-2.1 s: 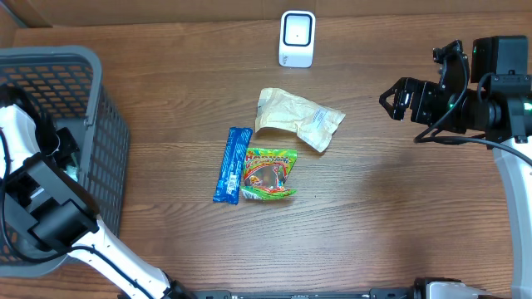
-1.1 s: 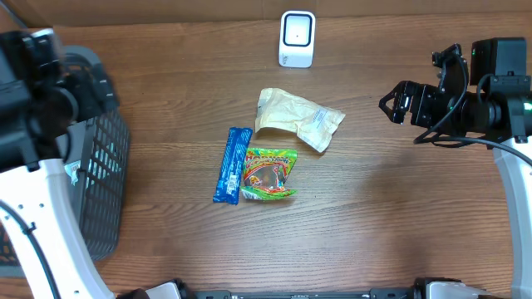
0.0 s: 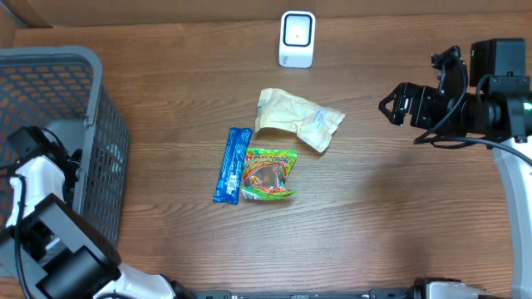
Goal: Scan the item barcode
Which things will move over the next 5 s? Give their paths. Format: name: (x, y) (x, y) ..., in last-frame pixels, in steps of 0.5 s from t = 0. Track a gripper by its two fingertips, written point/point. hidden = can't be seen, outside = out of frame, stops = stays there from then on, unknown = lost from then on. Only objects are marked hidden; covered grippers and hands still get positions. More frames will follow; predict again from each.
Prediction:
teal snack packet: (94, 160) (78, 148) (68, 112) (180, 110) (259, 138) (264, 134) (262, 132) (262, 131) (262, 131) (263, 132) (266, 134)
cream and brown snack pouch: (299, 118) (299, 118) (299, 118) (299, 118) (300, 119) (302, 118) (303, 118) (303, 118) (302, 118) (301, 121) (318, 117)
robot's left gripper: (85, 193)/(109, 162) (102, 175)/(102, 175) (37, 119)/(37, 119) (195, 127)/(195, 127) (262, 145)/(263, 145) (254, 148)/(272, 147) (225, 103)/(255, 103) (210, 100)/(247, 98) (216, 108)/(250, 107) (216, 106)/(251, 105) (222, 108)/(260, 107)
robot's right gripper: (381, 107)/(419, 117) (380, 108)/(419, 118) (380, 108)/(419, 118) (380, 108)/(419, 118) (380, 109)/(419, 120) (380, 110)/(419, 121) (347, 118)/(382, 124) (314, 102)/(351, 102) (308, 113)/(341, 109) (315, 133)/(325, 134) (327, 141)/(327, 141)

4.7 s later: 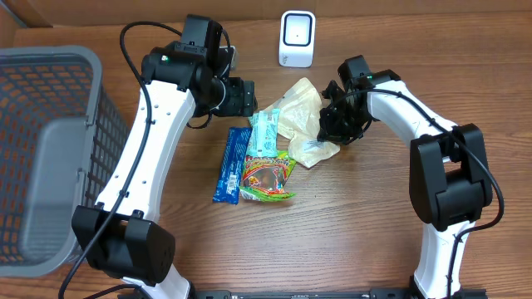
cream and brown snack pouch: (302, 123) (326, 115) (340, 119) (345, 130) (338, 147) (338, 152) (339, 147) (335, 143) (333, 128) (332, 119) (332, 119)
robot's left gripper: (218, 107)/(253, 106) (222, 108)/(261, 107) (221, 107)/(262, 107) (221, 105)/(262, 105) (221, 104)/(262, 104) (221, 105)/(262, 104) (221, 103)/(262, 102) (222, 102)/(263, 102) (222, 101)/(263, 100) (222, 99)/(263, 99) (208, 99)/(250, 96)
robot's right gripper: (321, 141)/(321, 141) (343, 130)/(343, 130) (376, 141)/(376, 141) (357, 157)/(358, 157) (318, 165)/(333, 164) (323, 127)/(355, 128) (363, 145)/(387, 158) (358, 166)/(374, 174) (369, 136)/(371, 137) (350, 97)/(372, 102) (299, 87)/(319, 97)

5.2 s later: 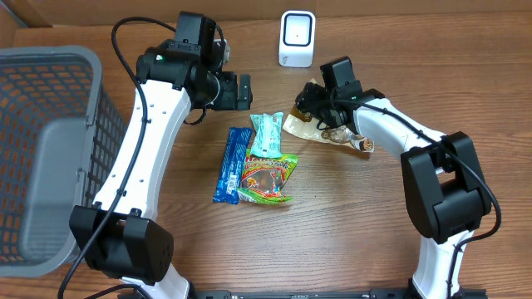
cream and brown snack pouch: (332, 120) (331, 120) (332, 112) (334, 105) (331, 100) (327, 96) (331, 104) (340, 120) (347, 132) (343, 130) (339, 130)
robot's right gripper: (298, 100)/(318, 111) (301, 147)/(322, 156) (335, 130)/(355, 143) (348, 116)/(369, 128) (349, 104)/(371, 118) (340, 103)/(348, 109) (354, 129)/(358, 130) (372, 119)/(402, 131) (356, 120)/(374, 134) (357, 120)/(367, 128) (350, 121)/(360, 128)

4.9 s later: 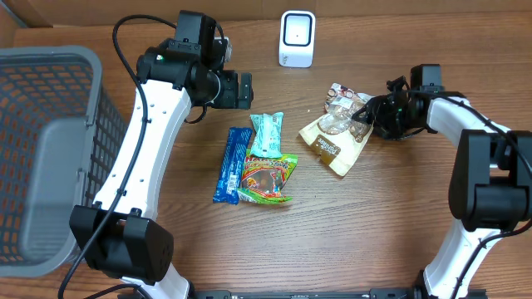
cream and brown snack pouch: (339, 129) (337, 135) (354, 121) (363, 74) (362, 34) (355, 18) (342, 16) (334, 19) (329, 22) stops
robot's right gripper: (353, 120)/(364, 128) (350, 131)/(352, 132) (378, 115)/(380, 116) (383, 78)/(386, 78) (379, 8)/(382, 7) (352, 4)/(355, 2) (339, 12)/(340, 11) (333, 19)/(334, 17) (332, 28)/(333, 26) (327, 22)/(327, 20) (324, 22)/(324, 20)

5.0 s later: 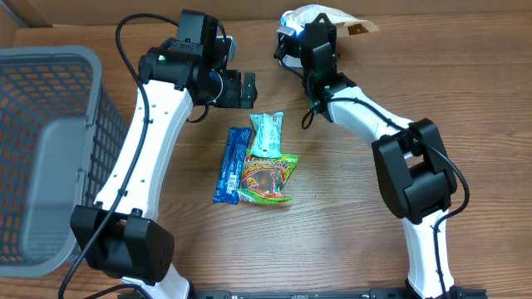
cream and brown snack pouch: (328, 21) (330, 24) (326, 68) (429, 115) (458, 131) (460, 138) (463, 146) stops
green Haribo candy bag: (266, 178) (266, 178) (266, 178) (266, 178) (266, 178) (266, 178) (266, 178) (266, 178) (271, 179) (280, 182) (289, 186)
robot's left gripper: (211, 94)/(252, 95) (211, 94)/(252, 95) (211, 94)/(253, 95) (213, 96)/(254, 97) (213, 99)/(254, 99) (194, 85)/(241, 86) (180, 98)/(228, 94) (181, 95)/(228, 90) (181, 95)/(228, 90) (184, 96)/(231, 90) (220, 131)/(252, 128)
robot's right gripper: (324, 22)/(324, 20) (325, 19)/(325, 17) (338, 50)/(340, 48) (450, 110)/(452, 111) (475, 143)/(484, 156) (466, 96)/(493, 123) (333, 134)/(357, 143) (271, 186)/(296, 194) (274, 187)/(283, 189) (306, 196)/(307, 196) (332, 147)/(358, 159)

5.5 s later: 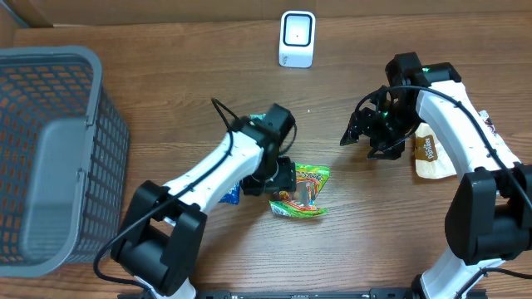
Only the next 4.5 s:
green Haribo candy bag: (299, 190) (298, 190) (297, 190) (296, 189) hidden (304, 184) (303, 180) (294, 193) (316, 182) (352, 162)
robot's left gripper: (262, 190)/(289, 188) (275, 196)/(287, 193) (280, 195)/(280, 195) (254, 134)/(266, 129) (184, 118)/(210, 104) (181, 118)/(208, 105) (179, 118)/(206, 105) (178, 124)/(207, 111) stops
robot's right gripper: (342, 145)/(367, 156) (343, 145)/(369, 156) (345, 147)/(371, 159) (325, 157)/(348, 157) (280, 233)/(300, 201) (294, 227)/(314, 199) (314, 205)/(314, 205) (286, 184)/(286, 184) (312, 151)/(312, 151) (345, 129)/(356, 134)

